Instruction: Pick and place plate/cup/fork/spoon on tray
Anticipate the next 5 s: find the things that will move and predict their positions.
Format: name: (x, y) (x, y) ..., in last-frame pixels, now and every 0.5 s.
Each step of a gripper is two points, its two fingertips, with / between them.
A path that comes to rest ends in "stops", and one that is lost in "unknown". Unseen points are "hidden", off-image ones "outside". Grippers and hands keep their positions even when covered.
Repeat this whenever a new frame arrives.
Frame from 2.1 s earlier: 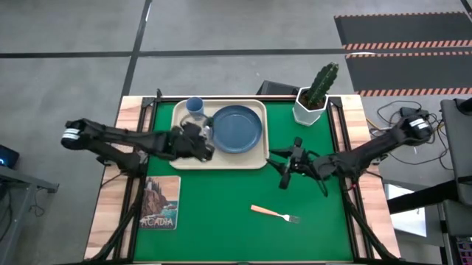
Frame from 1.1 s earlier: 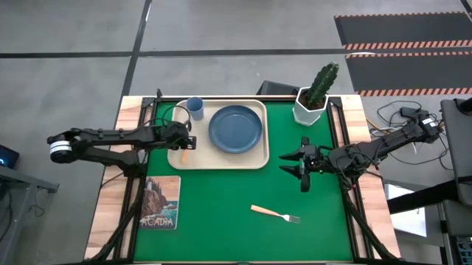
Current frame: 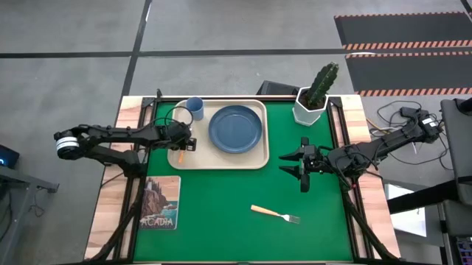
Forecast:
robot's left gripper: (185, 141)/(187, 142) (184, 140)/(190, 141) (187, 136)/(189, 137) (197, 134)/(197, 134) (218, 158)/(218, 158) (249, 182)/(249, 182) (263, 204)/(263, 204) (271, 211)/(271, 211) (269, 210)/(269, 217) (268, 210)/(268, 216) (267, 210)/(267, 213)
robot's right gripper: (278, 166)/(279, 158) (278, 166)/(279, 158) (278, 166)/(279, 158) (279, 167)/(279, 159) (280, 171)/(280, 163) (284, 181)/(282, 173) (292, 185)/(289, 178) stops

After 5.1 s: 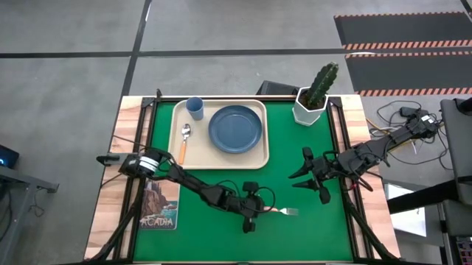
fork with pale orange handle: (274, 210) (239, 175) (209, 152) (199, 146) (198, 144) (197, 142) (195, 141) (196, 141) (197, 143) (198, 144) hidden
robot's left gripper: (266, 208)/(266, 211) (242, 180)/(243, 182) (204, 158)/(205, 159) (196, 152)/(198, 152) (195, 149)/(197, 150) (192, 146)/(195, 147) (193, 149)/(195, 149) (194, 150)/(197, 150) (196, 152)/(199, 152) (198, 155)/(198, 155) (189, 153)/(189, 153)

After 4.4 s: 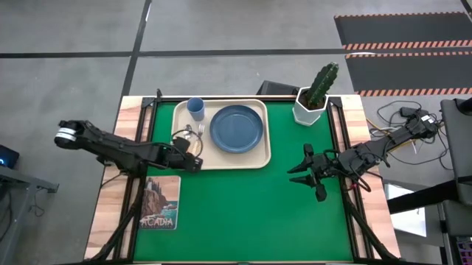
robot's left gripper: (194, 156)/(194, 156) (189, 152)/(189, 152) (191, 155)/(191, 155) (192, 156)/(192, 156) (198, 157)/(198, 157) (197, 156)/(197, 156) (217, 174)/(217, 174) (191, 166)/(191, 166) (187, 163)/(187, 163) (189, 155)/(189, 155) (192, 158)/(192, 158)
robot's right gripper: (289, 179)/(287, 173) (289, 179)/(287, 173) (289, 179)/(287, 173) (289, 179)/(287, 173) (289, 179)/(287, 173) (289, 179)/(287, 174) (289, 182)/(287, 176) (299, 178)/(298, 174) (307, 173)/(307, 171) (304, 175)/(304, 175) (301, 163)/(301, 163)

